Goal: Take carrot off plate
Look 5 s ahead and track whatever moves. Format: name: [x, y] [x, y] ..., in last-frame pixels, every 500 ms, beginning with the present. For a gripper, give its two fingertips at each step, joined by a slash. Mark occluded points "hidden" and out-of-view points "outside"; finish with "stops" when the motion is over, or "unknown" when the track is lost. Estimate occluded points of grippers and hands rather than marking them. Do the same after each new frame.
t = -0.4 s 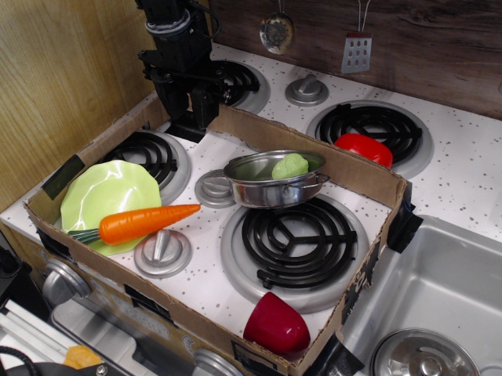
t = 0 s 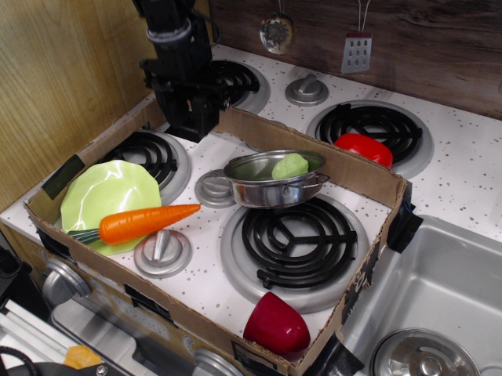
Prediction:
orange toy carrot: [135, 223] [135, 223] [135, 223] [135, 223] [135, 223] [135, 222] [137, 217] [134, 213] [119, 196] [145, 195] [164, 219]
black robot gripper: [176, 125]/[203, 135] [159, 139]/[179, 151] [142, 153]/[155, 167] [129, 175]/[139, 193] [120, 201]/[127, 225] [113, 222]/[118, 250] [117, 226]/[125, 251] [115, 224]/[122, 247] [102, 204]/[109, 224] [125, 202]/[149, 221] [142, 232]/[177, 243]

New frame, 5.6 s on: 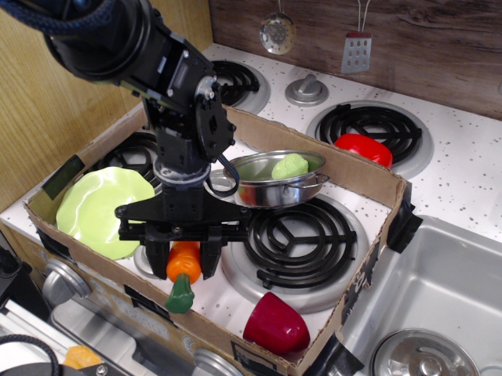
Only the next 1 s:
orange toy carrot: [185, 257] [197, 254] [205, 255]
black robot gripper: [161, 278]/[208, 278] [162, 264]/[220, 266] [146, 233]/[216, 239]

